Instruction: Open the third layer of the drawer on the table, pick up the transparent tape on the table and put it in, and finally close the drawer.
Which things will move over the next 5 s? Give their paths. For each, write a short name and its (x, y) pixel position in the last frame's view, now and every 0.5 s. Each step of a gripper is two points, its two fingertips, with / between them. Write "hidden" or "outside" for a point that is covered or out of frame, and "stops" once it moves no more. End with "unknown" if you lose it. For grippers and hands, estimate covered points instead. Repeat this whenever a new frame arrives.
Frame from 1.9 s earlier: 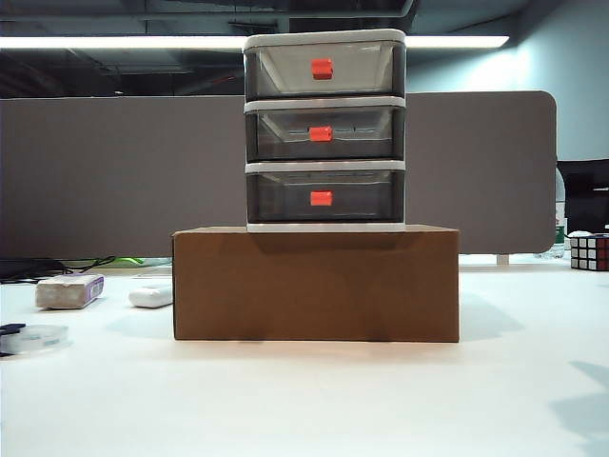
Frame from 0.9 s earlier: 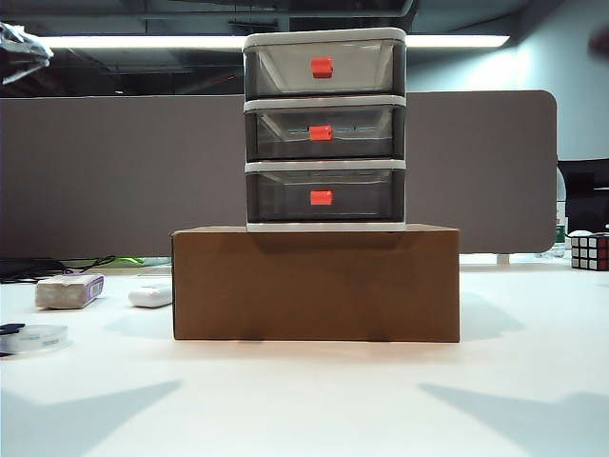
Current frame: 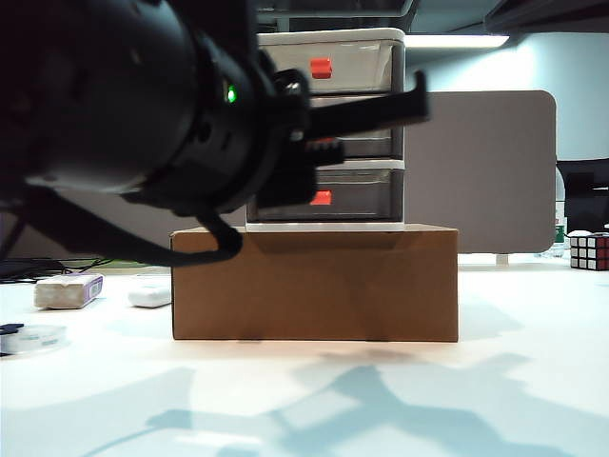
robot's left gripper: (283, 167)/(290, 166) (290, 174)/(353, 167) (277, 218)/(334, 211) (293, 224)/(349, 214) (295, 217)/(345, 207) (302, 203)/(351, 195) (309, 202)/(350, 196) (302, 202)/(338, 197) (308, 199)/(330, 196) (320, 201)/(327, 200) (305, 207)/(312, 206)
robot's right gripper: (486, 18)/(486, 18) (415, 76)/(415, 76) (384, 1)/(384, 1) outside outside outside outside outside outside (347, 50)/(347, 50) (331, 87)/(331, 87)

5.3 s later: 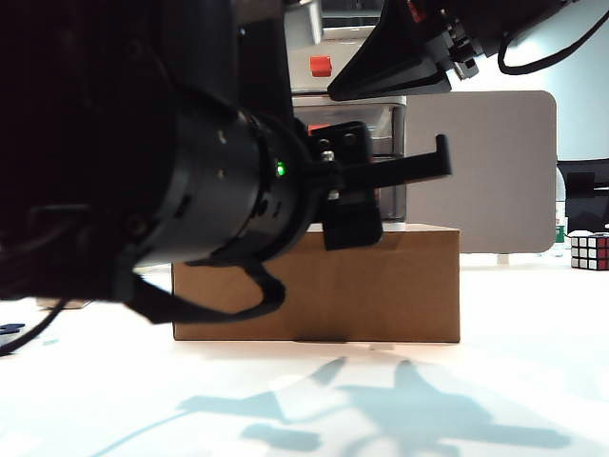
translucent drawer with red handle: (325, 194) (325, 194) (325, 194) (326, 194) (330, 194) (333, 194) (333, 194) (334, 194) (336, 194) (339, 194) (342, 193)
three-tier plastic drawer cabinet: (325, 130) (325, 130) (325, 130) (326, 130) (329, 130) (331, 129) (331, 129) (332, 129) (335, 129) stops
robot's left gripper: (284, 211)/(339, 205) (307, 196)/(348, 189) (299, 195)/(338, 190) (307, 195)/(330, 192) (319, 193)/(326, 192) (328, 190)/(335, 189) (314, 194)/(353, 190) (318, 196)/(348, 193) (326, 197)/(356, 195) (330, 198)/(339, 198) (338, 196)/(344, 195)

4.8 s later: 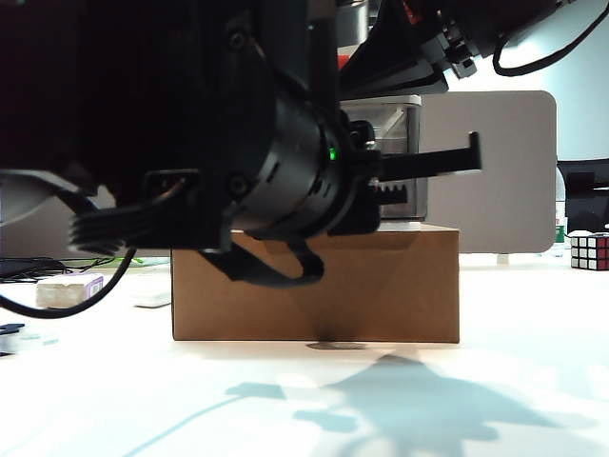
robot's left gripper: (335, 196)/(341, 195) (344, 194)/(352, 193) (344, 191)/(353, 191) (216, 58)/(306, 47) outside outside outside outside outside/(9, 251) outside/(41, 348) (20, 337)/(66, 354)
robot's right gripper: (329, 87)/(329, 87) (329, 90)/(329, 90) (329, 91)/(329, 91) (330, 96)/(330, 96) (327, 96)/(327, 96) (312, 91)/(312, 91) (313, 101)/(313, 101) (312, 100)/(312, 100) (312, 101)/(312, 101) (312, 102)/(312, 102) (319, 123)/(319, 123)

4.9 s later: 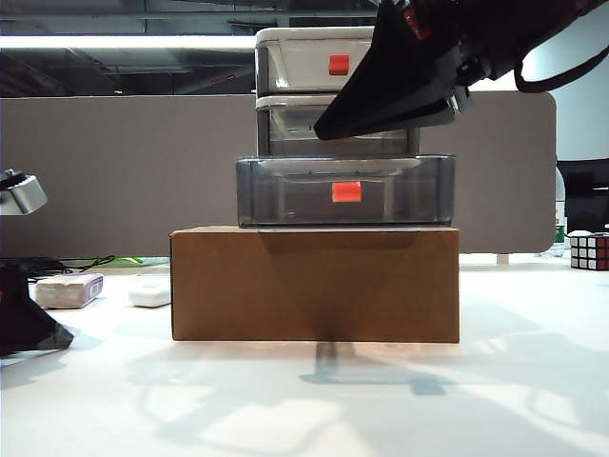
transparent tape with dark cutter: (31, 339) (33, 339) (50, 282) (174, 133) (305, 98) (329, 146) (324, 177) (317, 208) stops
robot's left gripper: (15, 334)/(62, 352) (35, 343)/(63, 353) (50, 319)/(69, 321) (159, 88)/(174, 84) (343, 103)/(367, 101) (331, 151)/(354, 158) (325, 148)/(363, 158) (329, 92)/(349, 73) (325, 225)/(327, 225) (320, 222)/(322, 222) (339, 214)/(342, 215)
robot's right gripper: (319, 124)/(319, 124) (319, 123)/(319, 123) (318, 122)/(318, 122) (327, 56)/(327, 56) outside outside outside outside outside (336, 29)/(336, 29) (348, 47)/(348, 47)

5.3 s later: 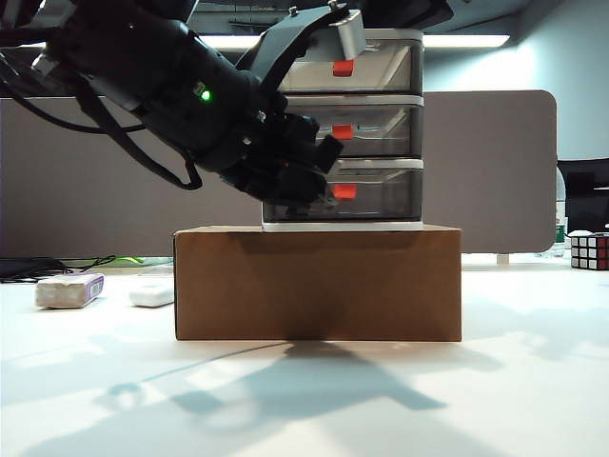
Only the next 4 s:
robot's left gripper: (327, 203)/(330, 204) (297, 91)/(300, 92) outside (41, 88)/(44, 87) (38, 134)/(41, 134) outside outside outside outside
robot's right gripper: (349, 48)/(349, 48) outside outside (584, 51)/(584, 51) (577, 123)/(577, 123) outside outside outside outside

